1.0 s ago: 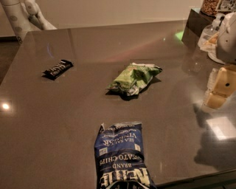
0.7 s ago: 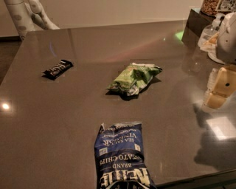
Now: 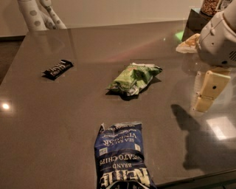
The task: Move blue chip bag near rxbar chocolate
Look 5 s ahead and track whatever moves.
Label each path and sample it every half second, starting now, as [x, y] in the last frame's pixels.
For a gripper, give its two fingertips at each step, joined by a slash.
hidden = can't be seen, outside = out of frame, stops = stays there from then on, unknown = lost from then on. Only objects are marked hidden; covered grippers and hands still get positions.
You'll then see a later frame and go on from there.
blue chip bag: [123, 159] [123, 159] [123, 159] [123, 159] [123, 159] [123, 157] [124, 151] [124, 145] [121, 128] [109, 107] [96, 87]
robot gripper: [176, 50]/[195, 114] [149, 65]/[180, 134] [129, 80]/[169, 150] [116, 96]/[162, 164] [110, 110]/[155, 171] [111, 120]/[149, 168] [117, 121]/[143, 153] [124, 121]/[138, 138] [126, 106]/[135, 120] [118, 91]/[124, 103] [110, 77]/[113, 87]

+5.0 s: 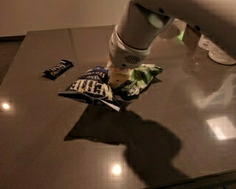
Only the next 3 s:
blue chip bag: [96, 87] [84, 74] [76, 71] [71, 71] [65, 71] [63, 71] [63, 72]
robot gripper: [110, 77]/[113, 87] [100, 66]/[102, 75] [92, 64]/[93, 73] [84, 64]/[85, 72] [77, 64]/[77, 72] [75, 64]/[74, 75] [76, 63]/[72, 82]

